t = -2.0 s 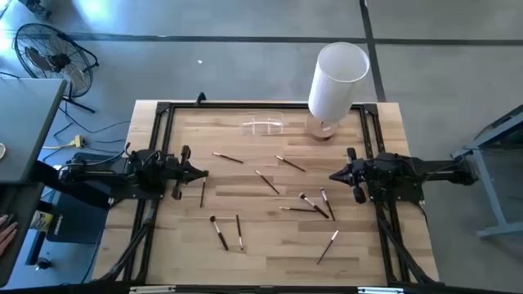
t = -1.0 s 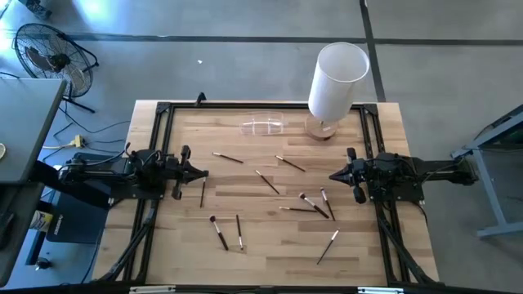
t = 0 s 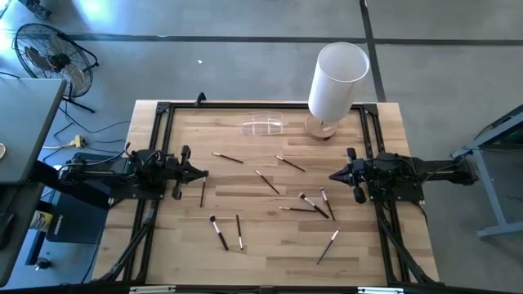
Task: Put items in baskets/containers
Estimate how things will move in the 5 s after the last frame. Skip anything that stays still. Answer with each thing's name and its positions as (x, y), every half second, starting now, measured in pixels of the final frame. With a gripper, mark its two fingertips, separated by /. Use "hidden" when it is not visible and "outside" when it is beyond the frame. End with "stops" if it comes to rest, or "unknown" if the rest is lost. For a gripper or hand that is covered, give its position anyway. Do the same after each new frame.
robot's left gripper: (206, 175)/(206, 175) (206, 175)/(206, 175) (206, 178)/(206, 178) (212, 171)/(212, 171) (223, 159)/(223, 159) (242, 156)/(242, 156) (265, 156)/(266, 156) (272, 147)/(272, 147) (265, 158)/(265, 158) (259, 161)/(264, 160) (258, 172)/(263, 170)

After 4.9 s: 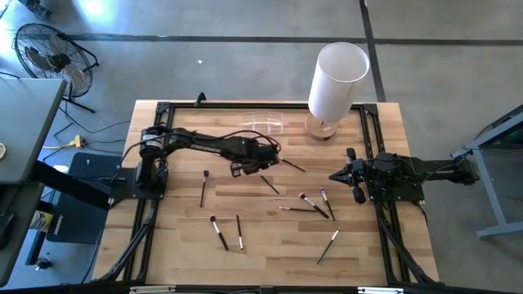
thin black makeup brush: (267, 182) (263, 184) (259, 185) (260, 185) (260, 185) (261, 185) (267, 184) (272, 182) (269, 156) (255, 132) (241, 109)
robot's left gripper: (258, 169)/(263, 167) (257, 172)/(262, 170) (254, 167)/(260, 165) (254, 169)/(259, 167) (254, 169)/(259, 168) (254, 170)/(256, 169) (258, 172)/(258, 172) (281, 164)/(281, 164) (273, 143)/(273, 143) (255, 112)/(255, 112) (235, 91)/(235, 91)

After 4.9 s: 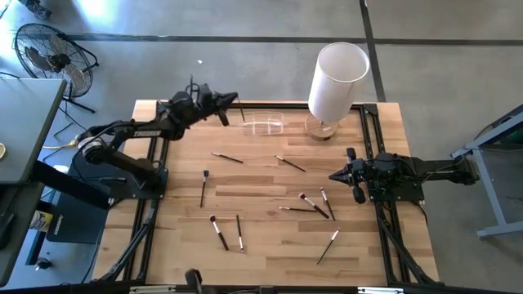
thin black makeup brush: (241, 109) (239, 110) (239, 111) (242, 115) (243, 116) (244, 117) (249, 118) stops
robot's left gripper: (237, 93)/(237, 93) (238, 96)/(238, 96) (239, 97)/(239, 97) (243, 102)/(243, 102) (243, 103)/(243, 103) (241, 101)/(243, 103) (244, 91)/(246, 95) (249, 113)/(252, 118) (236, 164)/(239, 167) (223, 184)/(225, 188) (219, 173)/(219, 173)
robot's right gripper: (329, 178)/(329, 178) (329, 178)/(329, 178) (329, 178)/(329, 178) (329, 178)/(329, 178) (329, 178)/(329, 178) (329, 178)/(329, 178) (329, 178)/(329, 178) (329, 178)/(329, 178) (329, 177)/(329, 177) (329, 165)/(329, 165) (310, 163)/(310, 163)

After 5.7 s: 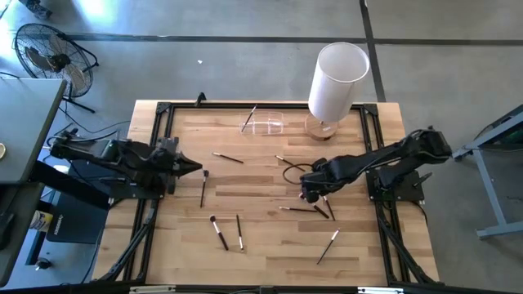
black makeup brush with silver ferrule: (328, 204) (328, 204) (328, 204) (330, 204) (330, 204) hidden (272, 129) (273, 124) (274, 118) stops
robot's left gripper: (203, 166)/(203, 166) (202, 167)/(202, 167) (202, 167)/(202, 167) (202, 166)/(202, 166) (207, 166)/(207, 166) (213, 164)/(213, 164) (212, 152)/(212, 152) (210, 148)/(210, 148) (209, 145)/(209, 145) (209, 145)/(209, 145) (211, 148)/(213, 151)
robot's right gripper: (324, 188)/(328, 186) (321, 187)/(328, 184) (322, 190)/(327, 188) (321, 189)/(322, 189) (317, 187)/(317, 187) (285, 148)/(285, 148) (273, 111)/(273, 111) (272, 105)/(272, 105) (272, 107)/(274, 105) (268, 114)/(271, 110) (281, 153)/(282, 152)

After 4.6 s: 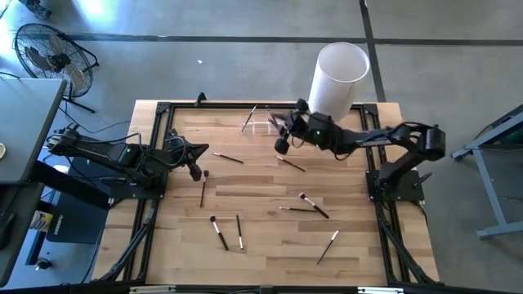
robot's left gripper: (209, 145)/(209, 145) (210, 147)/(213, 152) (211, 141)/(218, 143) (222, 146)/(230, 141) (215, 149)/(222, 141) (213, 154)/(219, 145) (211, 157)/(217, 149) (210, 155)/(216, 146) (211, 157)/(215, 150) stops
robot's right gripper: (269, 121)/(270, 117) (287, 159)/(288, 158) (322, 167)/(323, 167) (328, 164)/(328, 164) (327, 163)/(327, 163) (326, 165)/(326, 165) stops

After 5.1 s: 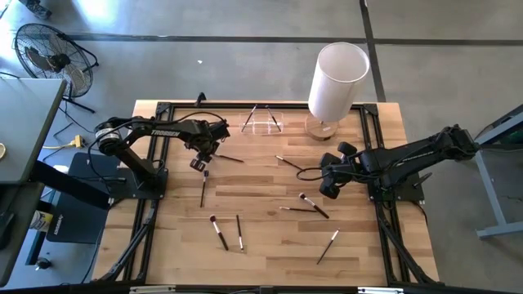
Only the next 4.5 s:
thin black makeup brush: (228, 158) (230, 155) (231, 152) (233, 149) (241, 141) (244, 120) (247, 106) (248, 107) (248, 112) (249, 116)
robot's left gripper: (211, 157)/(213, 152) (211, 156)/(212, 154) (212, 153)/(212, 153) (224, 135)/(224, 135) (240, 124)/(240, 124) (249, 101)/(249, 101) (254, 93)/(254, 93) (249, 91)/(249, 91) (253, 99)/(253, 99) (253, 100)/(254, 102)
robot's right gripper: (325, 168)/(325, 168) (325, 168)/(325, 168) (324, 168)/(324, 168) (322, 168)/(322, 168) (322, 168)/(322, 168) (322, 167)/(322, 167) (322, 164)/(322, 163) (316, 158)/(316, 157) (314, 153)/(314, 153) (314, 151)/(314, 151)

